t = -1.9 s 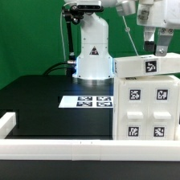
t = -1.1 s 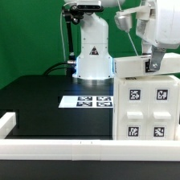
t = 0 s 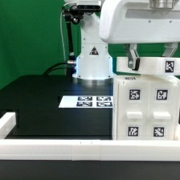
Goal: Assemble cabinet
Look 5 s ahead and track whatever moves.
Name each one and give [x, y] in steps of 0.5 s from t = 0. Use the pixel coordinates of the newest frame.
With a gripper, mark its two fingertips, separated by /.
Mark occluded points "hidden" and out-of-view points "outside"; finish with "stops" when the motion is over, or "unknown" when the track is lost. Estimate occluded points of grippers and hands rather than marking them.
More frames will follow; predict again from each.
gripper: [138, 68]/[161, 66] [134, 68]/[164, 67] [134, 68]/[162, 67] [139, 68]/[152, 69] [142, 68]/[151, 69] [142, 60]/[156, 60] [139, 58]/[166, 55] [140, 56]/[176, 53] [140, 58]/[172, 54] [144, 60]/[163, 56] [153, 60]/[152, 56]

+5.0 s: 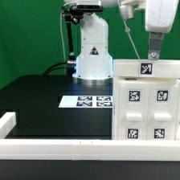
gripper: [153, 60]/[152, 56] [150, 68]/[149, 63] [146, 68]/[148, 64] [138, 68]/[159, 64] [134, 68]/[163, 65] [135, 68]/[163, 67] [139, 67]/[160, 68] [144, 68]/[157, 69] [144, 56]/[164, 58] [141, 56]/[170, 55] [143, 56]/[178, 53]

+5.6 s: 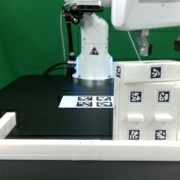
white rectangular cabinet top: [151, 71] [151, 71] [151, 71] [151, 71] [151, 71] [149, 70] [147, 70] [150, 69] stops
white two-door cabinet body: [147, 111] [147, 111] [147, 111] [147, 111] [147, 111] [147, 110] [145, 109] [145, 109] [145, 109] [146, 109] [146, 110]
gripper: [150, 55]/[176, 51] [154, 56]/[168, 51] [169, 58]/[158, 54] [162, 62]/[148, 56] [158, 71]/[145, 64] [155, 72]/[146, 66] [144, 70]/[154, 65] [138, 69]/[162, 66] [135, 68]/[165, 68] [137, 67]/[165, 68] [140, 67]/[161, 70]

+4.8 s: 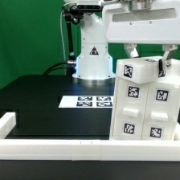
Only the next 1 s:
white two-door cabinet body: [146, 109] [146, 111] [147, 113]
gripper: [139, 66]/[162, 69] [142, 67]/[159, 70] [147, 69]/[149, 72]

